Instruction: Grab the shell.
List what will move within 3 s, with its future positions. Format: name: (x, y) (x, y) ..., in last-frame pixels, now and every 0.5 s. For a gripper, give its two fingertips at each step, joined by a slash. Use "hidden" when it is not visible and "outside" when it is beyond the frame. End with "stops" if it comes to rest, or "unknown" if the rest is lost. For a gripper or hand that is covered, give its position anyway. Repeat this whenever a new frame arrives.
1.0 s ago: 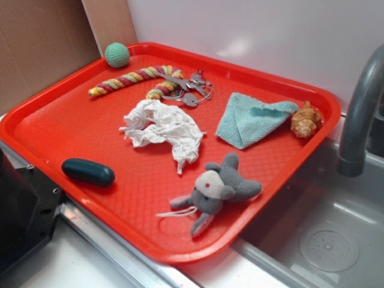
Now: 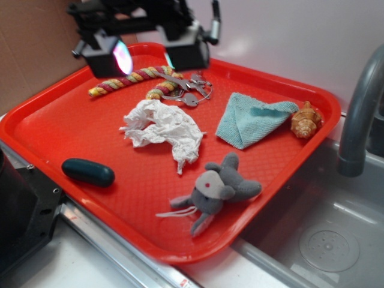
brown spiral seashell: (306, 121) (306, 121) (306, 121) (306, 121) (306, 121) (269, 115) (231, 108)
light blue cloth: (251, 119) (251, 119) (251, 119) (251, 119) (251, 119) (237, 121) (223, 123)
robot's right gripper: (123, 67)/(183, 59) (141, 76)/(201, 63) (198, 87)/(255, 74) (246, 104)/(300, 92) (270, 118)/(324, 107) (275, 126)/(326, 114) (230, 121)/(268, 115)

